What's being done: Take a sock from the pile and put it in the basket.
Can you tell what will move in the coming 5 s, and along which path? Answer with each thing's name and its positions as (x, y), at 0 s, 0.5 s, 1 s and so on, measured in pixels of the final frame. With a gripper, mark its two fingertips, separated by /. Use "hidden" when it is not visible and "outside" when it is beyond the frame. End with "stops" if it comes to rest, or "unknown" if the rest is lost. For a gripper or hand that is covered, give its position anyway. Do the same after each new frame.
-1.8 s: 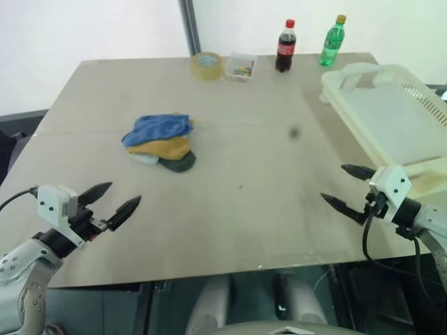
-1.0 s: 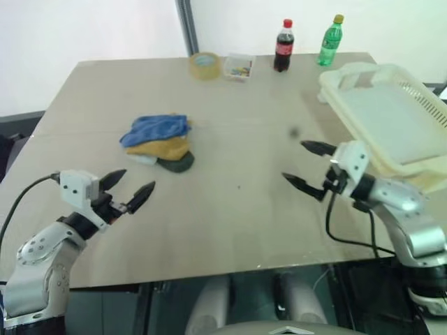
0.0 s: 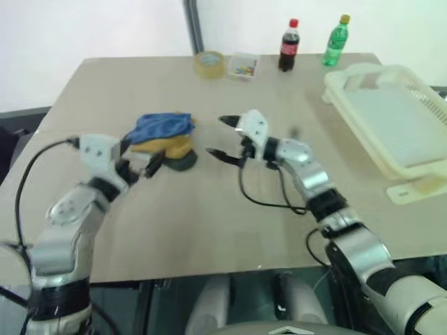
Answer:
blue sock: (159, 131) (152, 132) (154, 132) (160, 133) (161, 135) (163, 135) (166, 136) (167, 138) (178, 145) (236, 173) (273, 191)
blue sock: (165, 123) (158, 124) (159, 126) (165, 127) (168, 128) (171, 129) (173, 130) (174, 131) (177, 132) stops
left gripper: (135, 135)/(166, 149) (157, 130)/(177, 138) (170, 129)/(181, 131) (175, 137)/(184, 138) (173, 140)/(179, 142) (175, 137)/(180, 140) (175, 141)/(179, 144) (174, 147)/(178, 149) (186, 154)/(191, 156) (248, 171)/(252, 174) (249, 178)/(257, 185)
right gripper: (218, 118)/(205, 149) (262, 121)/(242, 152) (281, 124)/(259, 153) (283, 123)/(261, 152) (285, 123)/(262, 151) (285, 123)/(263, 151) (285, 125)/(263, 153) (285, 126)/(263, 154) (286, 127)/(264, 155) (304, 138)/(283, 165) (318, 156)/(302, 187)

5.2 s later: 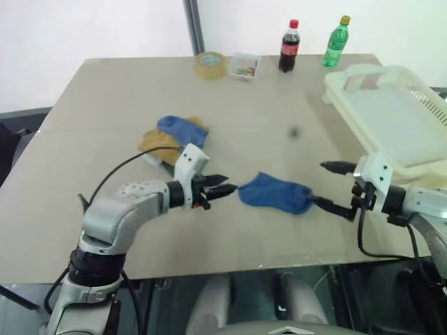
blue sock: (276, 193) (269, 190) (212, 172) (226, 180) (249, 203) (273, 201) (280, 202) stops
blue sock: (183, 131) (182, 131) (183, 131) (187, 130) (181, 131) (179, 132) (184, 131) (182, 131) (204, 135) (262, 145) (284, 160)
left gripper: (228, 177)/(238, 186) (234, 181)/(238, 185) (193, 162)/(195, 165) (218, 167)/(222, 174) (220, 188)/(228, 199) (232, 197)/(239, 204) (197, 145)/(211, 149) (193, 133)/(205, 137) (221, 140)/(225, 142) (277, 154)/(281, 156) (256, 126)/(269, 137)
right gripper: (320, 164)/(307, 196) (327, 166)/(312, 199) (324, 164)/(308, 196) (306, 170)/(291, 198) (279, 185)/(267, 205) (298, 191)/(294, 200) (302, 171)/(297, 188) (298, 151)/(289, 169) (309, 137)/(291, 170) (329, 133)/(307, 163) (316, 142)/(295, 163)

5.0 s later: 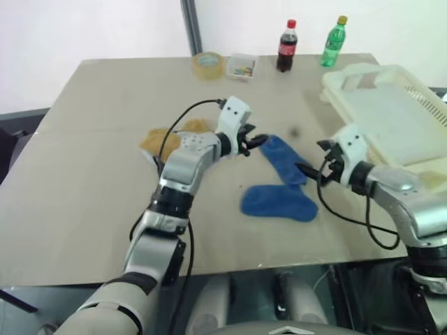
blue sock: (284, 160) (290, 159) (278, 167) (277, 188) (285, 198) (285, 198) (285, 201) stops
left gripper: (256, 126)/(269, 137) (265, 143)/(268, 146) (240, 156)/(244, 159) (235, 191)/(237, 195) (237, 194)/(246, 203) (222, 191)/(233, 202) (264, 194)/(272, 207) (282, 192)/(288, 205) (269, 187)/(274, 195) (256, 181)/(260, 185) (252, 183)/(256, 188)
right gripper: (316, 142)/(295, 163) (307, 166)/(303, 171) (303, 173)/(302, 178) (305, 184)/(303, 188) (310, 190)/(308, 200) (288, 187)/(287, 191) (285, 196)/(284, 200) (287, 197)/(285, 202) (292, 197)/(290, 201) (296, 197)/(294, 200) (300, 196)/(298, 199)

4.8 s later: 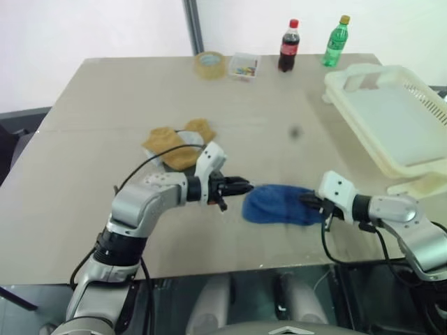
blue sock: (285, 202) (285, 202) (285, 199) (277, 204) (273, 205) (277, 205) (284, 206) stops
left gripper: (249, 181)/(254, 187) (255, 186)/(259, 190) (255, 184)/(259, 187) (244, 199)/(248, 202) (228, 196)/(237, 207) (248, 198)/(257, 213) (277, 203)/(286, 218) (271, 199)/(278, 214) (274, 200)/(281, 217) (282, 204)/(289, 224) (291, 204)/(297, 224)
right gripper: (300, 196)/(298, 200) (300, 195)/(299, 199) (300, 194)/(298, 198) (296, 193)/(294, 198) (284, 203)/(283, 207) (284, 205)/(282, 209) (290, 208)/(288, 212) (300, 211)/(298, 215) (301, 211)/(299, 216) (299, 211)/(297, 216) (297, 212)/(295, 217)

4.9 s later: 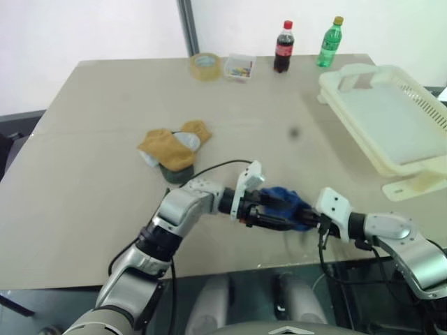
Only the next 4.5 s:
blue sock: (287, 211) (289, 210) (291, 209) (293, 209) (295, 210) (293, 211) (292, 212) (307, 195) (344, 151) (381, 107)
blue sock: (286, 206) (288, 206) (290, 205) (292, 206) (294, 207) (292, 208) (291, 209) (305, 193) (343, 149) (380, 105)
left gripper: (291, 205)/(298, 225) (289, 200)/(296, 221) (287, 195)/(294, 218) (287, 195)/(294, 218) (290, 200)/(298, 223) (285, 201)/(290, 224) (278, 197)/(283, 220) (276, 182)/(284, 203) (284, 150)/(296, 170) (293, 118)/(309, 136)
right gripper: (298, 211)/(295, 216) (297, 212)/(295, 217) (296, 213)/(294, 218) (299, 212)/(294, 218) (306, 204)/(294, 217) (297, 195)/(286, 211) (295, 199)/(287, 212) (310, 185)/(304, 196) (347, 141)/(343, 151) (384, 96)/(381, 106)

